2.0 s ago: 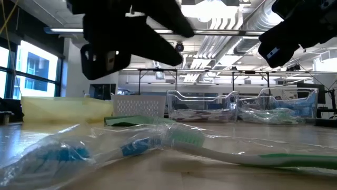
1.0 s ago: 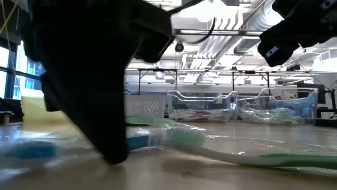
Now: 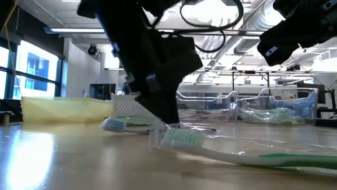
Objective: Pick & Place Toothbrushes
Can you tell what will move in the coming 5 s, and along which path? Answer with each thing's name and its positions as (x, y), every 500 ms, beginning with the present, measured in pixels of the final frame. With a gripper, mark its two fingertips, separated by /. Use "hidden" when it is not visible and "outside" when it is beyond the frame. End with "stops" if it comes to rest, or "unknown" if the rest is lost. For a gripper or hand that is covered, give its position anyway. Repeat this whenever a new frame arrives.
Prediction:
blue toothbrush in clear wrapper: (159, 129) (160, 128) (160, 128) (160, 128) (160, 128) (160, 128) (160, 128) (160, 128) (160, 128) (161, 124) (160, 111)
robot's left gripper: (174, 127)/(174, 127) (182, 126)/(182, 126) (166, 81)/(166, 81) (170, 75)/(170, 75) (159, 85)/(160, 85) (159, 84)/(161, 84) (167, 106)/(170, 106) (167, 119)/(169, 119) (163, 134)/(166, 135) (164, 135)/(164, 135) (165, 95)/(166, 95)
robot's right gripper: (263, 38)/(263, 38) (264, 42)/(264, 42) (264, 44)/(264, 44) (264, 44)/(264, 44) (261, 46)/(260, 46) (261, 46)/(260, 46) (262, 49)/(261, 49) (262, 50)/(262, 50) (262, 51)/(262, 51) (262, 51)/(262, 51) (274, 34)/(273, 34)

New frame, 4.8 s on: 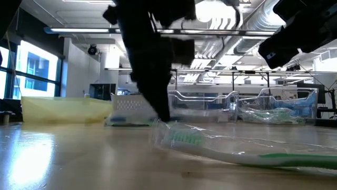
blue toothbrush in clear wrapper: (162, 119) (157, 99) (153, 78) hidden hidden hidden hidden hidden hidden hidden hidden
robot's left gripper: (164, 124)/(164, 124) (165, 64)/(165, 64) (156, 63)/(156, 63) (147, 83)/(147, 83) (143, 89)/(144, 90) (143, 87)/(148, 89) (148, 86)/(153, 86) (166, 64)/(169, 67) (147, 43)/(149, 46) (137, 26)/(136, 30) (124, 10)/(122, 15)
robot's right gripper: (263, 47)/(263, 47) (275, 33)/(275, 33) (270, 41)/(270, 41) (268, 47)/(268, 47) (268, 48)/(268, 48) (269, 48)/(269, 48) (269, 48)/(269, 48) (265, 33)/(265, 33) (270, 15)/(270, 15) (279, 5)/(279, 5) (283, 13)/(282, 13)

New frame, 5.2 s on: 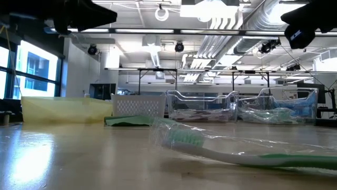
robot's left gripper: (118, 14)/(117, 17) (113, 22)/(112, 25) (113, 27)/(111, 31) (112, 33)/(108, 36) (112, 31)/(109, 31) (112, 31)/(109, 31) (112, 33)/(109, 33) (112, 34)/(108, 34) stops
robot's right gripper: (283, 18)/(283, 18) (283, 18)/(283, 18) (285, 17)/(285, 17) (289, 14)/(289, 14) (288, 6)/(288, 6) (272, 35)/(272, 35) (263, 20)/(262, 21) (237, 1)/(237, 1) outside stops

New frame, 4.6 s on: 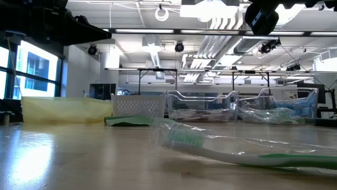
robot's right gripper: outside outside outside outside (231, 6)/(231, 6) (243, 14)/(243, 15) (291, 31)/(291, 31) outside outside outside outside

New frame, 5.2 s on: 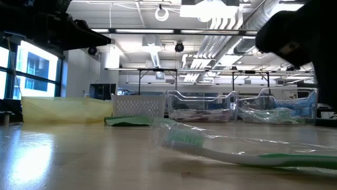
green toothbrush in clear wrapper: (255, 155) (256, 155) (257, 155) (257, 142) (255, 108) (253, 74) (242, 14) (252, 34) (263, 59) (263, 80) (261, 93)
robot's right gripper: outside outside/(328, 135) outside outside/(319, 157) outside (322, 84)/(319, 85) (254, 17)/(254, 18) (257, 35)/(257, 35) (271, 59)/(271, 59) (270, 78)/(270, 78) (268, 91)/(268, 90)

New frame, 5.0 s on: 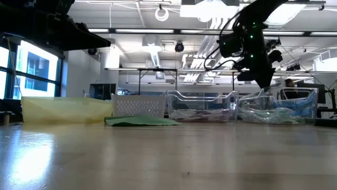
green toothbrush in clear wrapper: (261, 93) (261, 102) (262, 109) stops
robot's left gripper: (110, 43)/(107, 43) (111, 42)/(107, 44) (111, 42)/(107, 44) (111, 42)/(107, 44) (111, 42)/(107, 44) (111, 42)/(107, 43) (111, 42)/(107, 43) (111, 42)/(107, 44) (115, 30)/(114, 29) (124, 34)/(125, 36) (103, 18)/(101, 19)
robot's right gripper: (268, 91)/(268, 90) (264, 95)/(269, 91) (263, 91)/(265, 90) (250, 69)/(250, 69) (239, 24)/(239, 24) (245, 23)/(245, 23) (244, 17)/(244, 17) (261, 12)/(261, 12) (266, 11)/(265, 11) stops

